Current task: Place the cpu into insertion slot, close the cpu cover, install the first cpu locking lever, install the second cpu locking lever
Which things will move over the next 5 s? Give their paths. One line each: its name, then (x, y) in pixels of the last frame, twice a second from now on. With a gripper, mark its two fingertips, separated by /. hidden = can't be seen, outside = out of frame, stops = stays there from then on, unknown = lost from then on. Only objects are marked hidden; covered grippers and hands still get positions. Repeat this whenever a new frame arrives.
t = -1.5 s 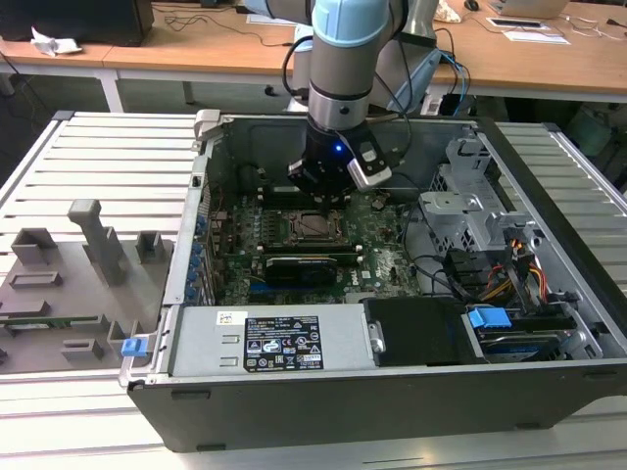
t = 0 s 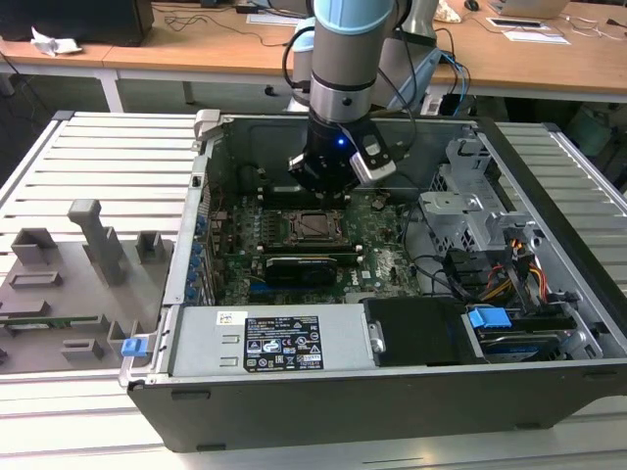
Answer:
gripper: (327, 208)/(327, 208) (327, 211)/(327, 211) (328, 206)/(328, 206) (329, 208)/(328, 208) (330, 215)/(329, 215) (330, 221)/(330, 221) (331, 225)/(330, 225) (331, 229)/(330, 229) (330, 231)/(329, 231) (320, 231)/(320, 231) (310, 232)/(309, 232)

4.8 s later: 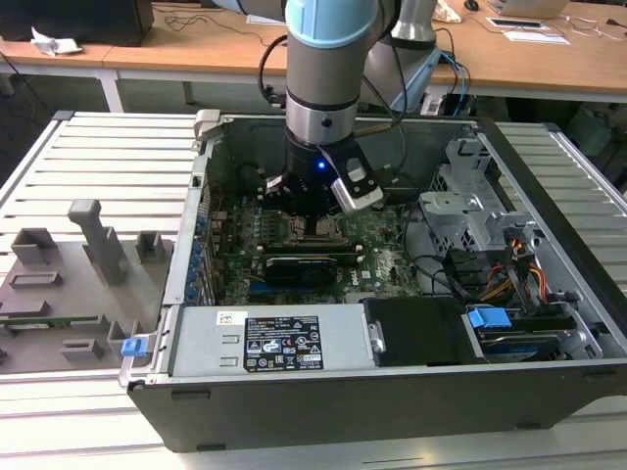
gripper: (311, 231)/(311, 231) (309, 235)/(308, 235) (301, 236)/(301, 236) (298, 237)/(298, 237) (297, 237)/(296, 237) (295, 239)/(294, 239) (294, 242)/(294, 242) stops

